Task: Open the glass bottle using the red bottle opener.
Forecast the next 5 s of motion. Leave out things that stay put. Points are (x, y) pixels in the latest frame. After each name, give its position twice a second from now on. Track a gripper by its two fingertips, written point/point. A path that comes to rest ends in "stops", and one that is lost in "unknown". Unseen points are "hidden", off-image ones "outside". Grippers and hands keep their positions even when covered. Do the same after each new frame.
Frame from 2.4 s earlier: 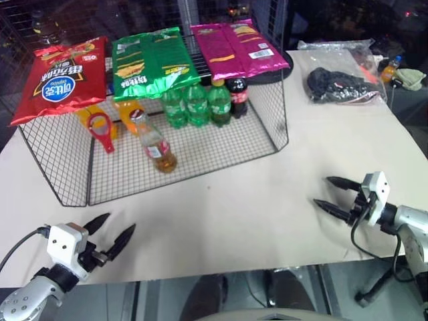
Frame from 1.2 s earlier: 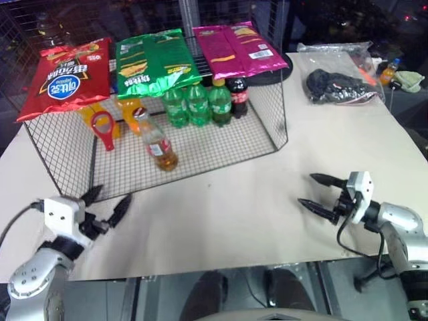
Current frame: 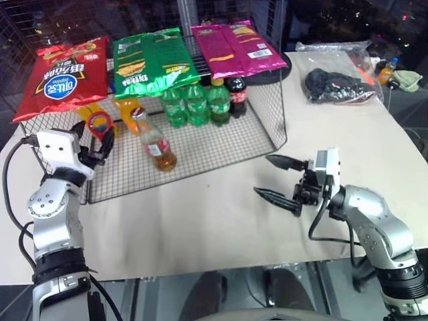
red bottle opener: (102, 129) (96, 127) (99, 124) (109, 132) (113, 141) (163, 146) (203, 147) (213, 148) (216, 149) (220, 154) (259, 146)
left gripper: (85, 120)/(113, 126) (94, 123)/(103, 124) (100, 120)/(106, 121) (112, 129)/(118, 130) (119, 138)/(123, 139) (168, 142)/(172, 142) (206, 145)/(210, 146) (217, 146)/(221, 147) (218, 148)/(222, 150) (217, 147)/(222, 149) (177, 144)/(208, 158)
right gripper: (265, 156)/(253, 188) (263, 155)/(253, 191) (263, 156)/(254, 193) (264, 156)/(254, 191) (265, 155)/(254, 189) (255, 157)/(241, 181) (229, 167)/(218, 186) (216, 169)/(205, 186) (213, 172)/(210, 176) (219, 175)/(216, 179) (255, 162)/(252, 166)

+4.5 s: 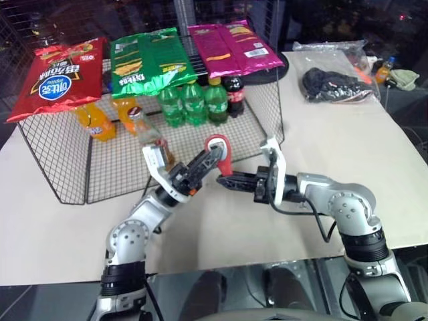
red bottle opener: (220, 154) (259, 146) (261, 144) (261, 144) (259, 142) (258, 142) (268, 140) (275, 138) stops
glass bottle: (156, 144) (156, 144) (156, 144) (156, 144) (156, 144) (157, 141) (192, 146) (217, 163) (219, 172) stops
metal bottle cap: (138, 113) (138, 113) (138, 113) (138, 113) (138, 113) (143, 110) (179, 115) (212, 134) (214, 148) (215, 144) (215, 144)
left gripper: (217, 147)/(222, 149) (177, 144)/(208, 158) (124, 118)/(169, 125) (116, 118)/(158, 122) (134, 128)/(170, 130) (143, 133)/(172, 132) (181, 137)/(209, 141) (206, 152)/(235, 162) (209, 152)/(243, 169) (210, 137)/(239, 158) (207, 141)/(236, 162)
right gripper: (219, 175)/(216, 179) (255, 162)/(252, 166) (257, 160)/(253, 164) (257, 160)/(253, 162) (255, 158)/(251, 161) (255, 158)/(251, 160) (265, 155)/(261, 159) (271, 152)/(267, 155) stops

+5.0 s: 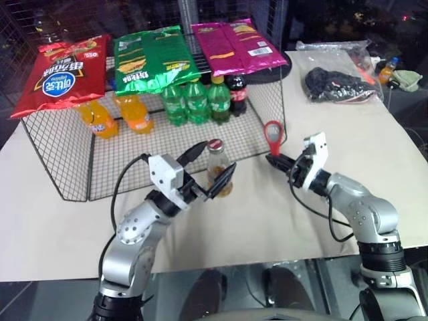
red bottle opener: (274, 139) (273, 139) (272, 137) (245, 141) (233, 141) (231, 140) (229, 140) (229, 136) (229, 137) (233, 128) (237, 120)
metal bottle cap: (215, 144) (215, 142) (216, 141) (218, 141) (219, 140) (219, 140) (219, 140) (220, 139) (221, 139) hidden (217, 207)
left gripper: (207, 141)/(236, 162) (208, 146)/(227, 156) (210, 146)/(225, 154) (212, 145)/(227, 153) (213, 144)/(228, 152) (214, 144)/(228, 152) (213, 146)/(226, 153) (214, 145)/(227, 152) (213, 146)/(227, 151) (213, 144)/(227, 151) (214, 145)/(230, 154)
right gripper: (270, 154)/(265, 156) (269, 154)/(265, 156) (267, 152)/(263, 155) (245, 156)/(241, 159) (238, 147)/(234, 152) (238, 137)/(237, 144) (239, 129)/(239, 137) (238, 120)/(239, 127) (238, 120)/(239, 127) (245, 112)/(244, 121) (250, 108)/(248, 118)

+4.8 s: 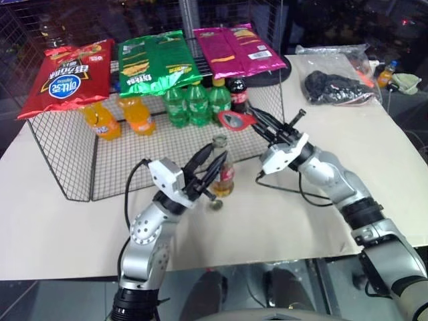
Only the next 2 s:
red bottle opener: (237, 120) (239, 120) (242, 119) (247, 115) (252, 114)
metal bottle cap: (216, 205) (218, 211) (219, 214) stops
left gripper: (214, 143)/(227, 150) (214, 149)/(234, 159) (212, 152)/(237, 165) (210, 153)/(238, 170) (206, 159)/(237, 179)
right gripper: (249, 107)/(247, 117) (251, 109)/(249, 118) (254, 109)/(252, 118) (258, 107)/(255, 117) (262, 109)/(260, 118)

